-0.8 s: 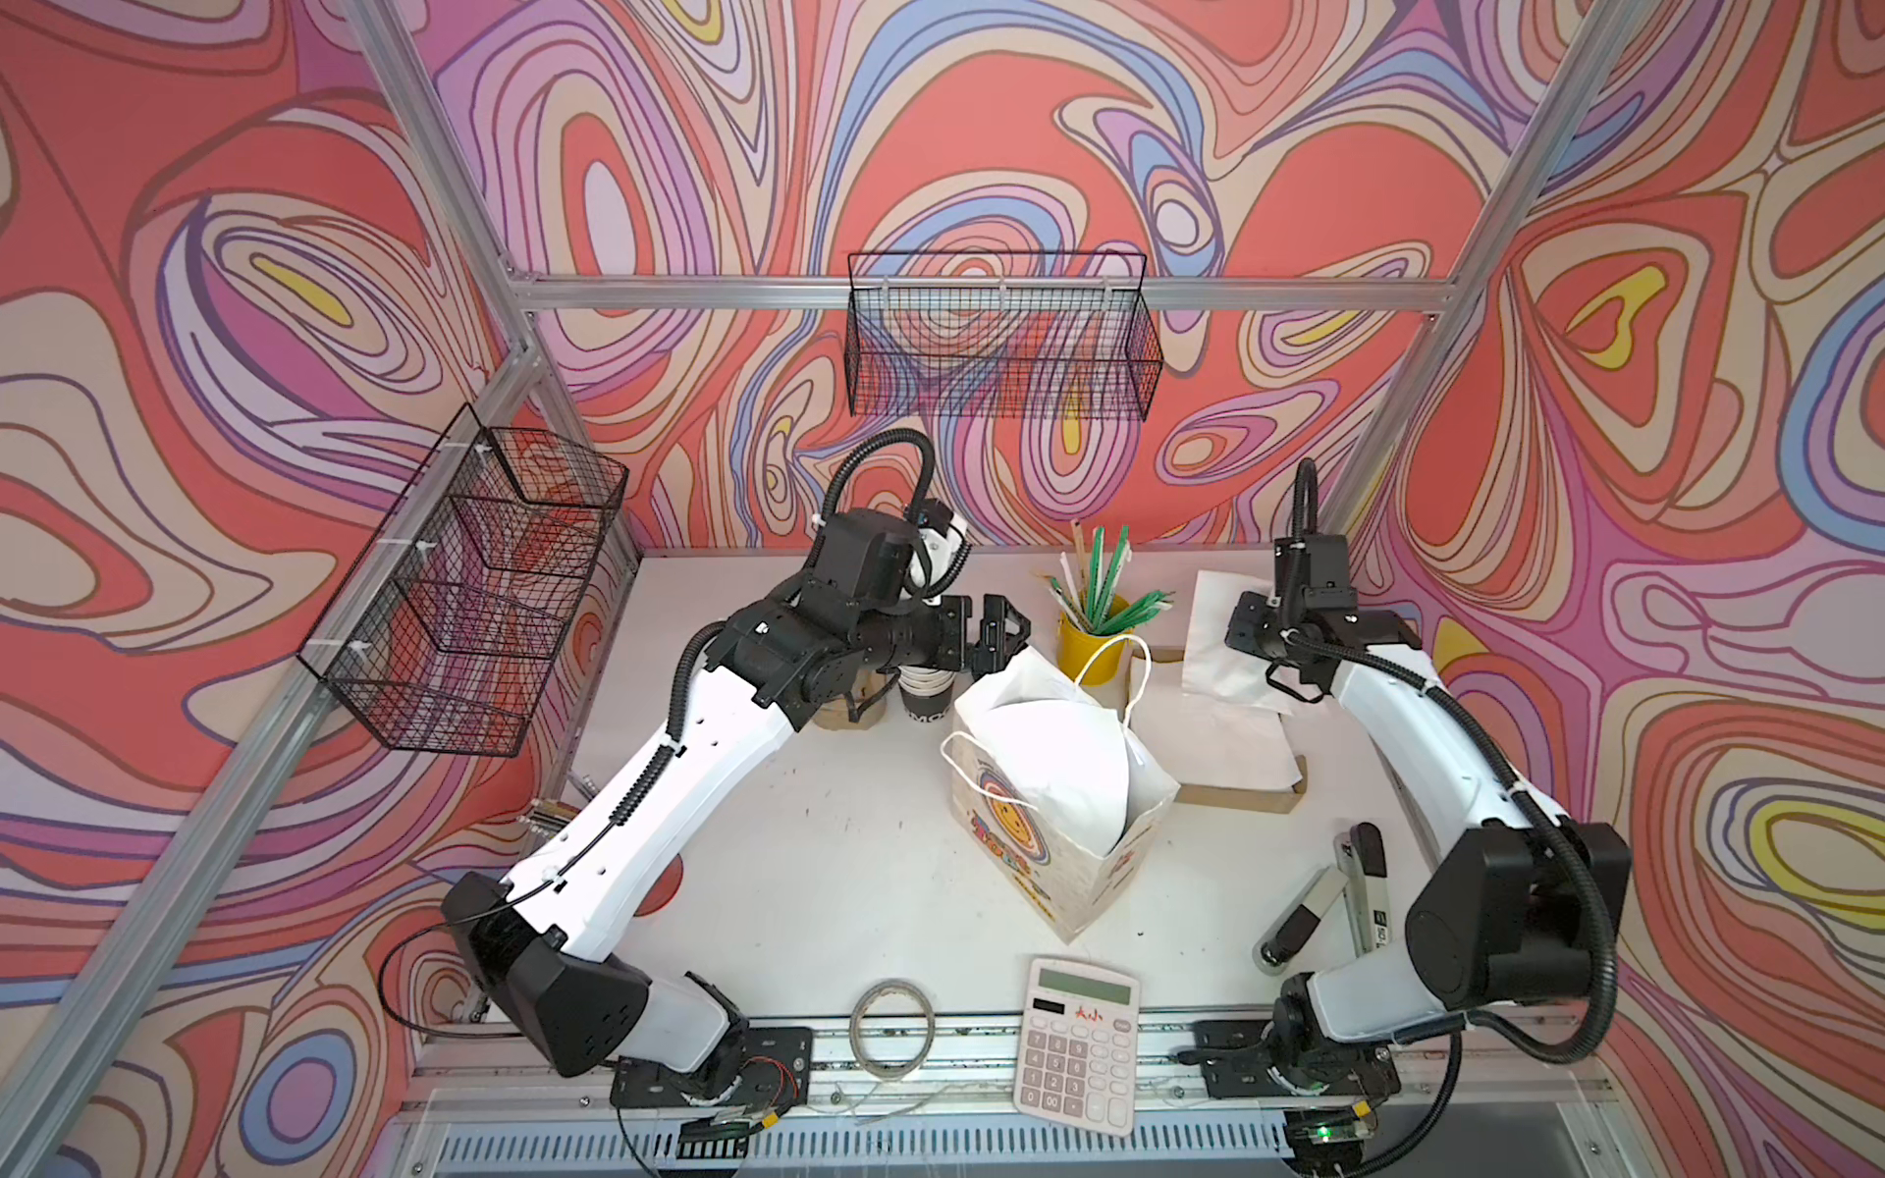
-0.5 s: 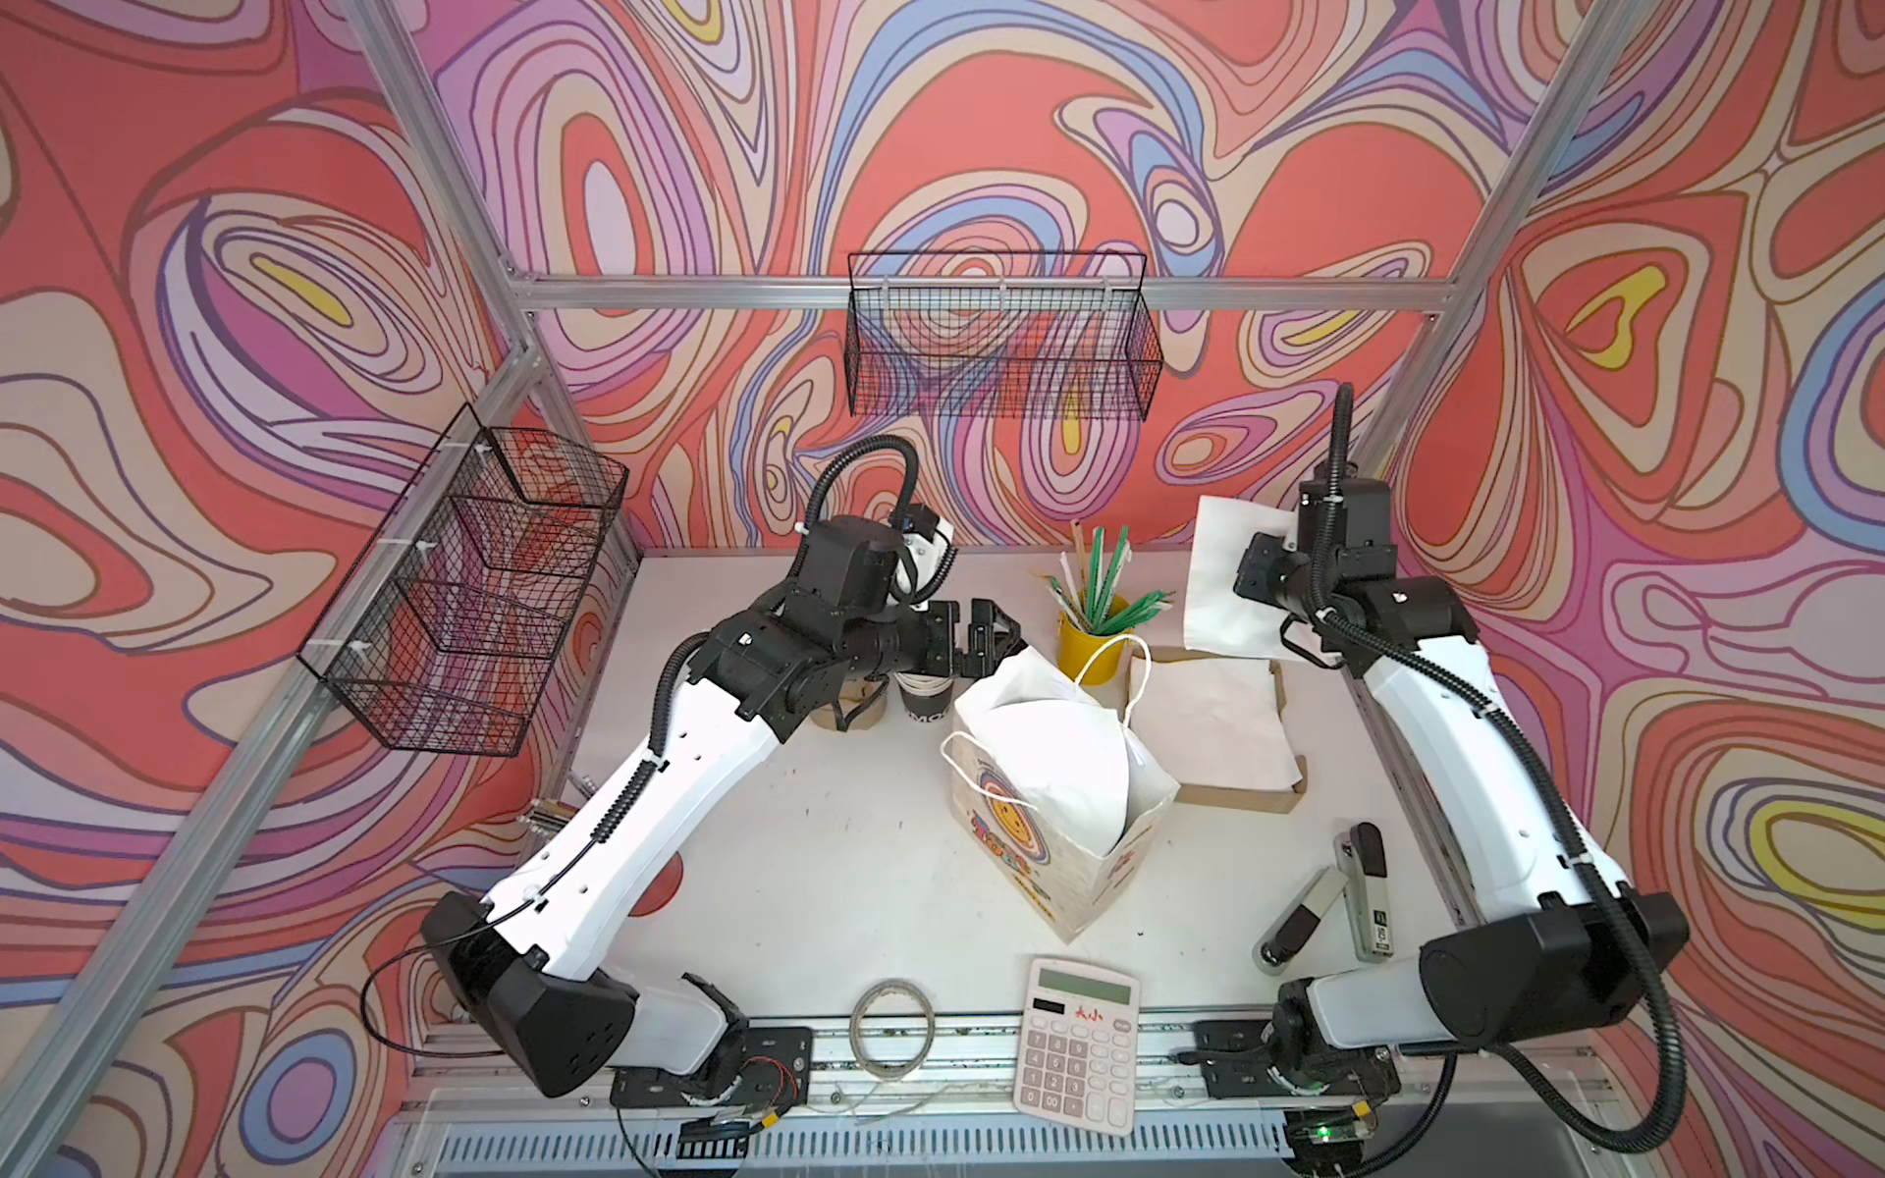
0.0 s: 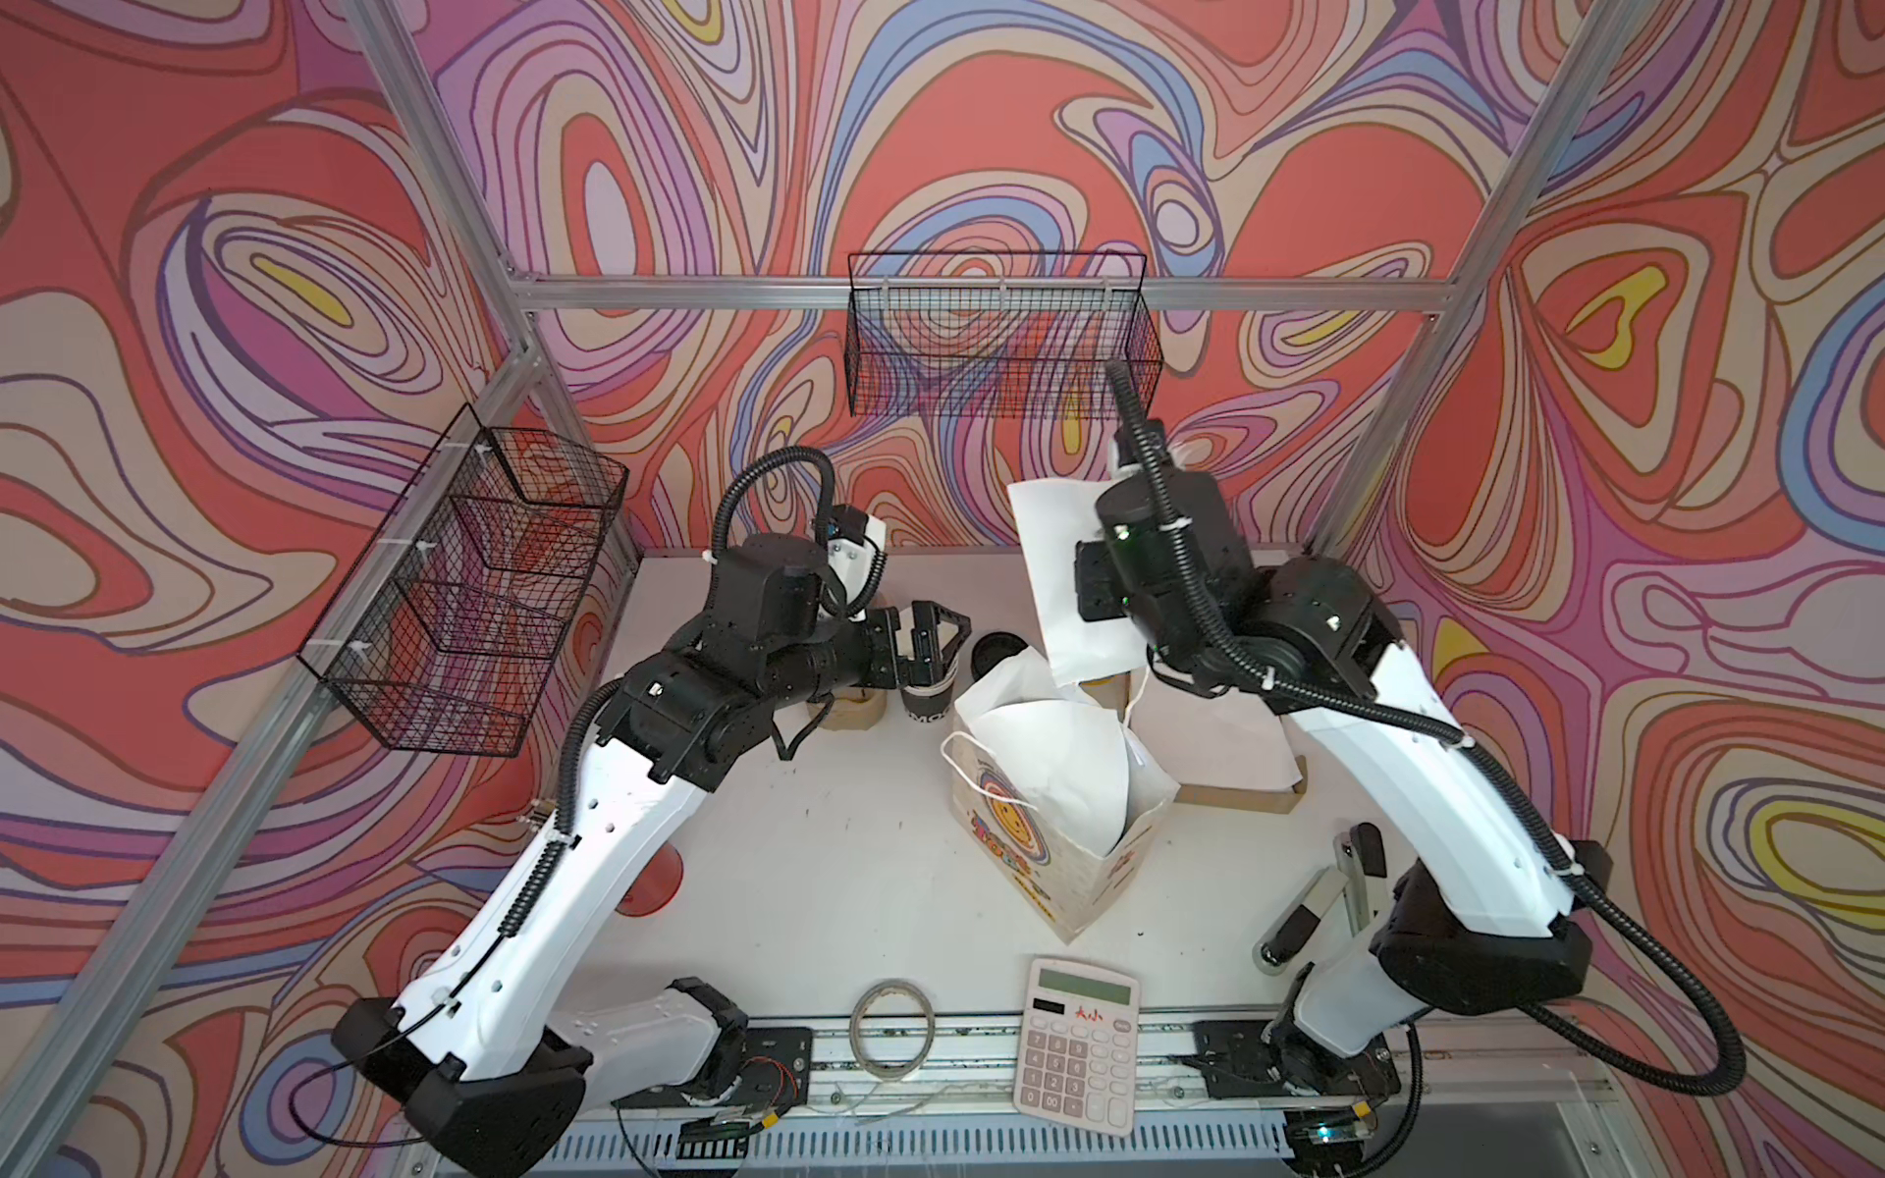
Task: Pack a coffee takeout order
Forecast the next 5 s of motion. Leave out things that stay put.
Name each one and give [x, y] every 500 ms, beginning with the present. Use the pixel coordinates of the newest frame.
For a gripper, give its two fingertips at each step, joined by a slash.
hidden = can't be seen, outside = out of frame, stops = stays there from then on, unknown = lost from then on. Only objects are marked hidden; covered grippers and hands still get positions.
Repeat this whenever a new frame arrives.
white paper napkin: [1075, 580] [1059, 658] [1054, 722] [1055, 731] [1063, 739] stops
robot's left gripper: [893, 625]/[969, 625] [882, 651]/[957, 649] [877, 659]/[953, 656] [880, 660]/[955, 657] [890, 663]/[964, 660] [894, 664]/[968, 661] [902, 665]/[974, 661] [905, 664]/[977, 660] [907, 665]/[979, 661] [889, 637]/[966, 634] [687, 637]/[765, 600]
robot's right gripper: [1111, 536]/[1111, 536] [1077, 665]/[1078, 665] [1080, 730]/[1085, 728] [1039, 718]/[1106, 693] [1142, 676]/[1205, 673] [1129, 705]/[1151, 703] [1133, 727]/[1168, 724] [1127, 741]/[1128, 740] [1076, 782]/[1077, 782] [1075, 733]/[1109, 726] [1207, 569]/[1300, 588]

